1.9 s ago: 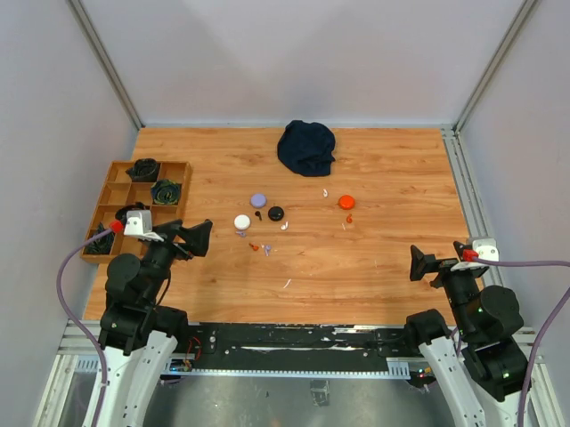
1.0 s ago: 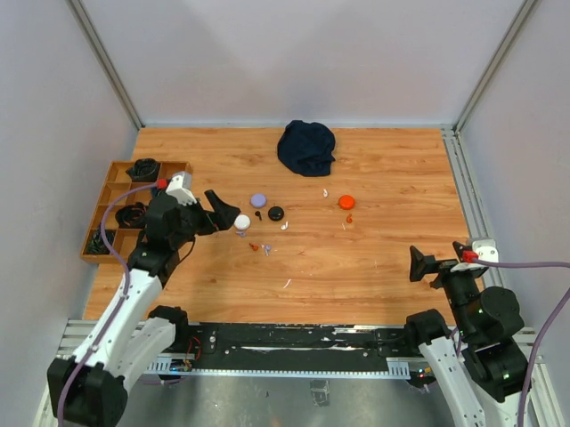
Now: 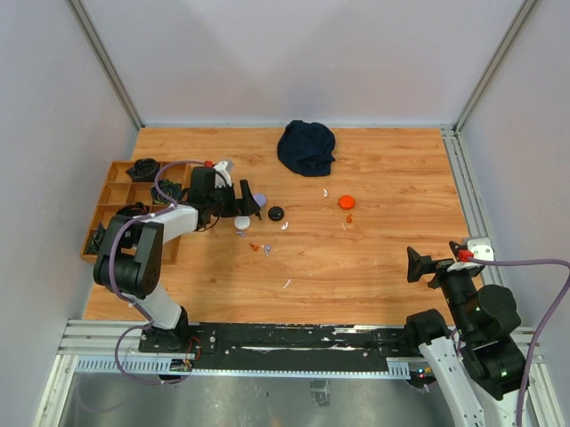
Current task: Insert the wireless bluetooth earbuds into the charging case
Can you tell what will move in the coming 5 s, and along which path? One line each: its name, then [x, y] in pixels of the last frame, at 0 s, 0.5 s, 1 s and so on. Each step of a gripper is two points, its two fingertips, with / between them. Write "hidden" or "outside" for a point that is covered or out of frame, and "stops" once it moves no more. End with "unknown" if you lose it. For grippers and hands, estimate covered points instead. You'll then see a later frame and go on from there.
white charging case: [242, 222] [247, 227] hidden [256, 230] hidden hidden hidden hidden [283, 240] [286, 243] [288, 245]
robot's left gripper: [237, 209]/[259, 207] [241, 223]/[262, 221] [245, 229]/[267, 228] [240, 223]/[265, 226] [243, 225]/[265, 231] [246, 227]/[265, 233] [248, 228]/[263, 233] [257, 222]/[273, 228] [272, 230]/[286, 241] [280, 237]/[293, 251] [287, 239]/[298, 255]
robot's right gripper: [410, 246]/[450, 241] [410, 246]/[449, 240] [409, 246]/[448, 240] [408, 246]/[448, 240] [409, 246]/[448, 240] [408, 246]/[448, 240] [406, 246]/[445, 240] [373, 239]/[405, 227] [345, 238]/[370, 227] [313, 241]/[332, 228] [291, 250]/[302, 240]

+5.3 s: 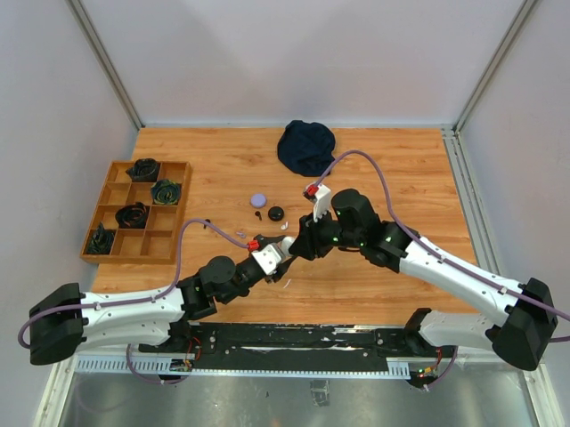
white charging case: [289, 245] [290, 241] [297, 248] [297, 250] [295, 253] [295, 254] [295, 255] [288, 257] [282, 251] [281, 250] [277, 246]
robot's left gripper: [286, 237]/[298, 254] [280, 236]/[297, 259] [273, 231]/[289, 258] [285, 244]/[292, 269] [293, 252]/[295, 267] [294, 252]/[295, 263] [296, 256]/[296, 262] [288, 257]/[289, 262] [280, 250]/[282, 256] stops
robot's right gripper: [290, 249]/[296, 244] [293, 245]/[297, 241] [301, 251]/[304, 244] [302, 256]/[303, 249] [299, 258]/[300, 251] [299, 259]/[299, 251] [299, 260]/[299, 253] [298, 261]/[301, 236] [289, 257]/[294, 224] [284, 254]/[290, 222] [287, 250]/[295, 218]

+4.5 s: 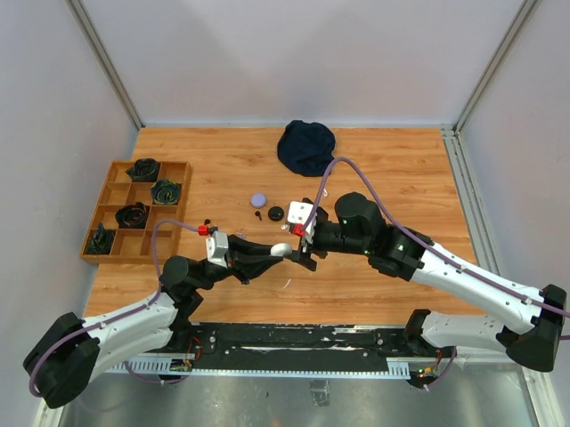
white charging case: [281, 250] [277, 246] [273, 241] [268, 237] [262, 232] [253, 226] [249, 221] [249, 220] [251, 222] stops
robot's left gripper: [281, 250]/[282, 256] [281, 252]/[283, 258] [282, 255]/[283, 261] [275, 242]/[278, 247] [261, 237]/[265, 240] [249, 229]/[254, 230] [247, 225]/[252, 227] [248, 225]/[252, 227] [250, 226]/[254, 228] stops
robot's right gripper: [284, 254]/[290, 222] [287, 250]/[295, 217] [288, 246]/[298, 212] [285, 241]/[298, 207] [295, 229]/[311, 205] [278, 232]/[287, 217] [275, 234]/[280, 226] [278, 236]/[283, 227] [285, 231]/[292, 221] [289, 238]/[295, 229] [288, 232]/[294, 224]

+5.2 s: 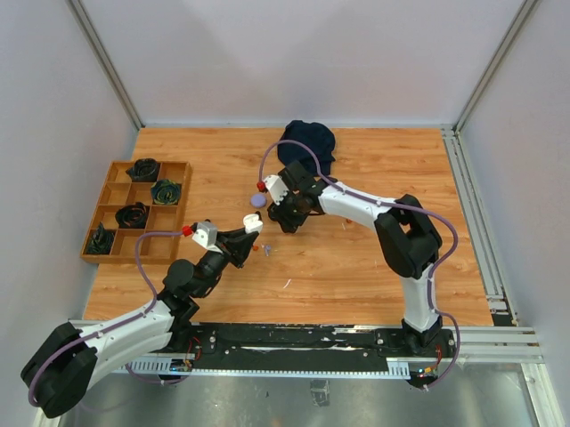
white charging case: [253, 223] [253, 223] [254, 224] [255, 225] [255, 225] [255, 226] [256, 226] [258, 227] [263, 229] [265, 232] [267, 234]
white earbud: hidden hidden [291, 230] [290, 230] hidden [290, 232] [296, 234] [305, 237] hidden [297, 212] hidden
robot's left gripper: [252, 228]/[256, 230] [252, 228]/[256, 230] [253, 229]/[257, 231] [254, 229]/[257, 232] [254, 229]/[257, 232] [254, 230]/[258, 232] [255, 230]/[259, 233] [257, 230]/[260, 233] [262, 233]/[265, 238] [264, 235]/[267, 240] [268, 237]/[271, 243]
robot's right gripper: [284, 231]/[290, 222] [288, 233]/[292, 228] [301, 237]/[302, 235] [298, 239]/[303, 234] [288, 232]/[293, 226] [285, 231]/[289, 226] [289, 231]/[291, 228] [299, 228]/[302, 225] [303, 212]/[307, 208] [290, 215]/[293, 211] [269, 229]/[272, 224]

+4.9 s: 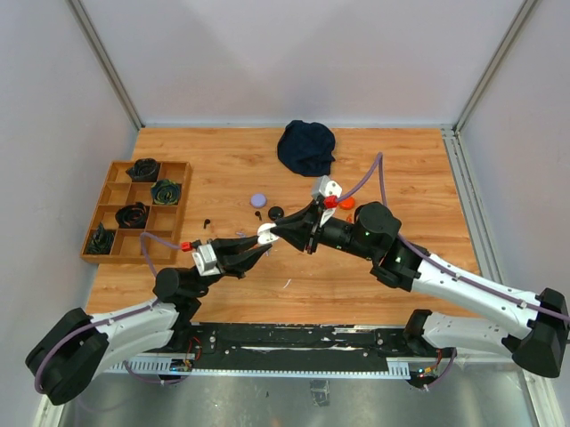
white charging case: [267, 234] [267, 237] [267, 238] [267, 238] [268, 238] [269, 238] [270, 237] [269, 236] [269, 236] [270, 239] [273, 246]
robot's left gripper: [267, 237]/[270, 242] [269, 239]/[272, 245] [270, 241]/[272, 247] [270, 242]/[272, 247] [270, 241]/[272, 247] [271, 241]/[273, 247] [269, 240]/[271, 246] [267, 238]/[270, 244] [270, 239]/[273, 245] [271, 241]/[274, 247] [276, 249]/[277, 255]
robot's right gripper: [271, 227]/[274, 222] [266, 232]/[269, 227] [263, 235]/[265, 230] [263, 238]/[265, 232] [264, 238]/[267, 232] [266, 238]/[270, 229] [269, 239]/[274, 225] [271, 242]/[279, 227] [271, 241]/[278, 233] [272, 240]/[275, 235] [272, 249]/[274, 244]

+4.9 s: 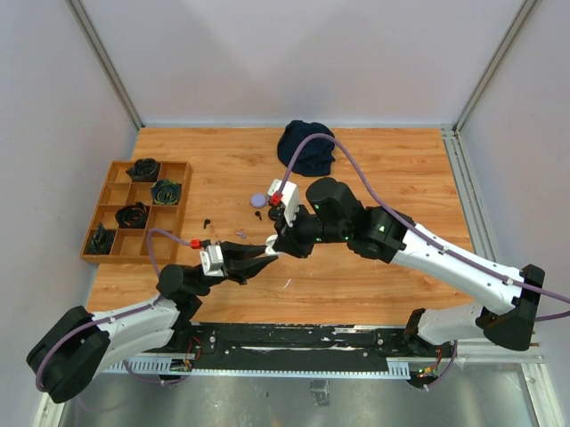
white charging case: [273, 246] [275, 248] [276, 241] [273, 234] [276, 238] [278, 242] [278, 243] [276, 244] stops
robot's left gripper: [275, 248]/[277, 254] [279, 251]/[281, 257] [275, 245]/[278, 250] [269, 235]/[272, 240] [275, 242]/[276, 246] [275, 245]/[277, 250] [275, 247]/[277, 252] [274, 248]/[276, 253] stops
robot's right gripper: [273, 248]/[275, 243] [270, 255]/[272, 247] [282, 230]/[288, 218] [313, 200]/[323, 192] [325, 197]/[335, 193] [324, 194]/[332, 190] [324, 194]/[328, 192] [326, 220]/[330, 218] [327, 247]/[332, 245] [322, 250]/[330, 246] [313, 253]/[322, 249]

